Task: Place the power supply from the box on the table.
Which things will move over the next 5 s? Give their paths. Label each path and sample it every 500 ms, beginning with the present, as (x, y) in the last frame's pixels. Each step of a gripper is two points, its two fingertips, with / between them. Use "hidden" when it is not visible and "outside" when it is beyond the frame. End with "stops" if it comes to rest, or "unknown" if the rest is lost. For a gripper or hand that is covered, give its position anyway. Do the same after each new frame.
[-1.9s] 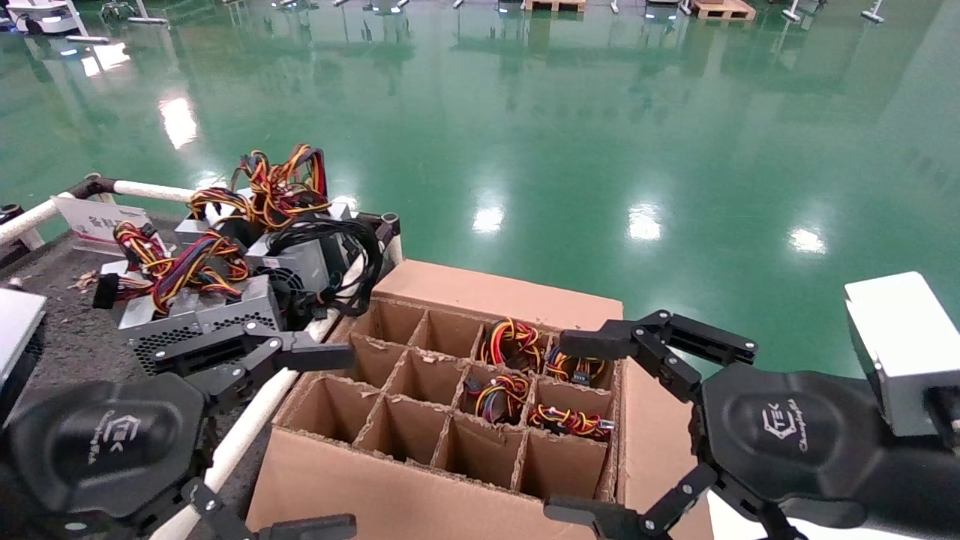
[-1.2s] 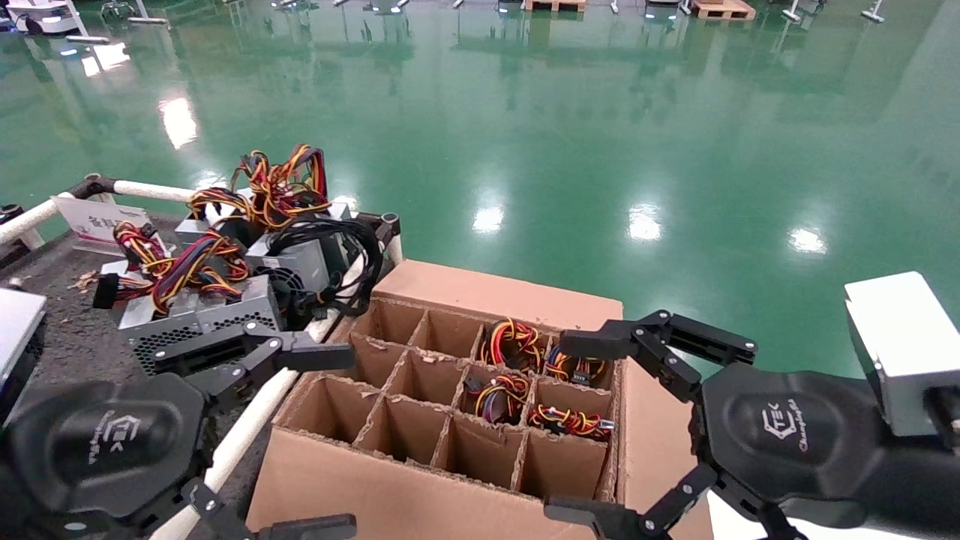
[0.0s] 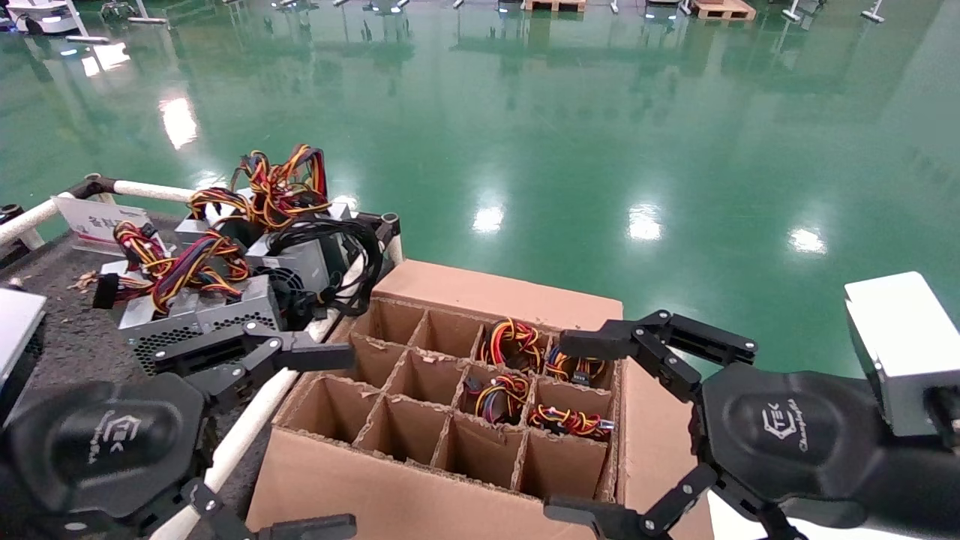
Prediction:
left gripper: (353, 355)/(355, 526) (350, 355)/(353, 523) (328, 326)/(336, 463) (355, 366)/(370, 484) (391, 410)/(412, 516) (402, 427)/(426, 527) (403, 429)/(427, 530) (408, 418)/(434, 516) (423, 368)/(456, 445) (434, 363)/(469, 439) (445, 358)/(481, 433)
right gripper: (561, 342)/(545, 509) (559, 343)/(543, 507) (547, 355)/(530, 487) (533, 380)/(523, 449) (527, 400)/(523, 423) (541, 358)/(537, 373) (598, 144)/(590, 162) (677, 6)/(660, 31) (684, 3)/(666, 30) (694, 2)/(673, 43) (705, 1)/(681, 55)

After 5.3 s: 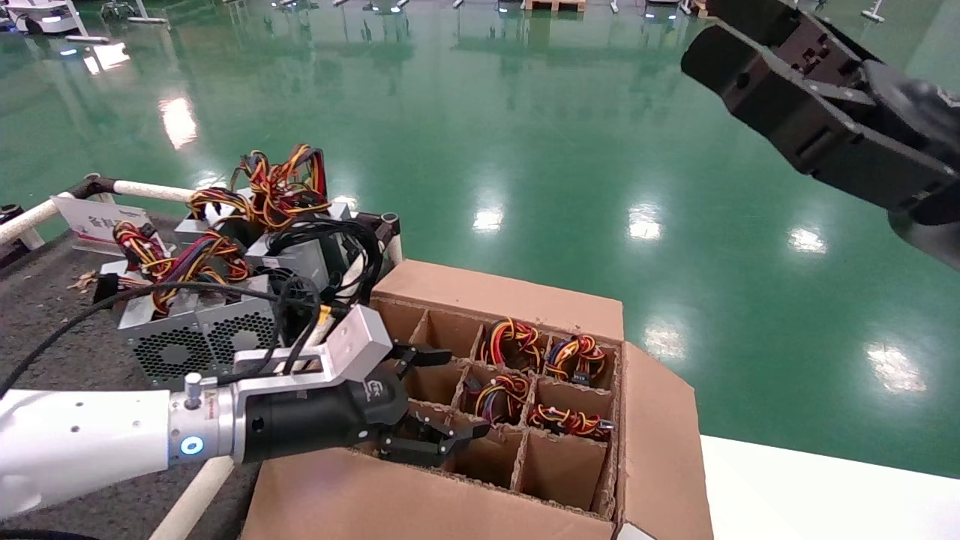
grey power supply with coloured cables: (492, 423) (492, 423) (492, 423) (492, 423) (492, 423) (492, 423) (492, 423) (492, 423) (492, 423) (494, 408) (488, 358)
left gripper: (451, 355)/(489, 429) (459, 363)/(497, 430) (464, 358)/(501, 425) (470, 354)/(509, 421) (478, 353)/(518, 418) (485, 355)/(518, 412) (497, 365)/(514, 397) (494, 386)/(499, 395) (494, 386)/(499, 395) (497, 321)/(502, 332) (488, 238)/(494, 249)

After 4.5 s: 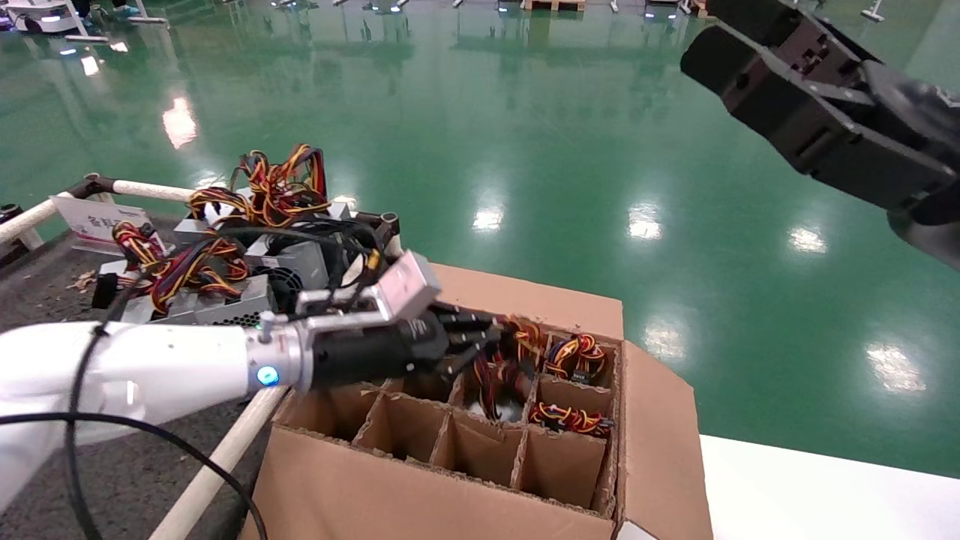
grey power supply with coloured cables: (494, 408) (488, 358) (476, 309) (443, 261) (390, 268) (312, 271) (250, 288) (197, 307) (157, 325) (165, 352) (177, 371)
left gripper: (497, 321)/(502, 332) (488, 238)/(494, 249) (479, 159)/(484, 172) (464, 102)/(469, 115) (387, 96)/(393, 111) (282, 107)/(287, 122) (204, 127)/(209, 142) (153, 139)/(157, 154) (124, 161)/(129, 175) (140, 200)/(145, 213) (172, 235)/(178, 248)

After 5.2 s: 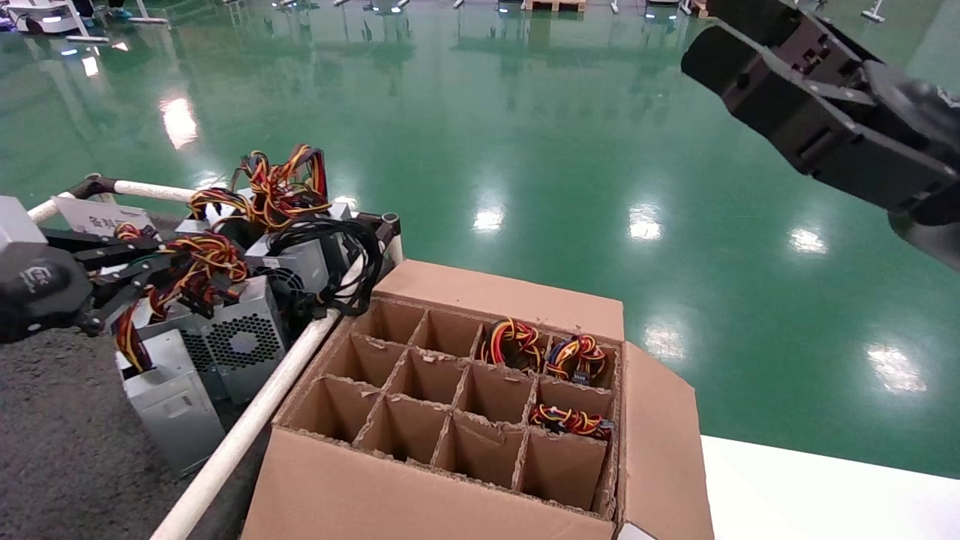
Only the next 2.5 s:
left gripper: (185, 247)/(190, 261) (191, 252)/(197, 264) (195, 250)/(204, 266) (192, 236)/(221, 275) (192, 222)/(237, 282) (206, 195)/(259, 265)

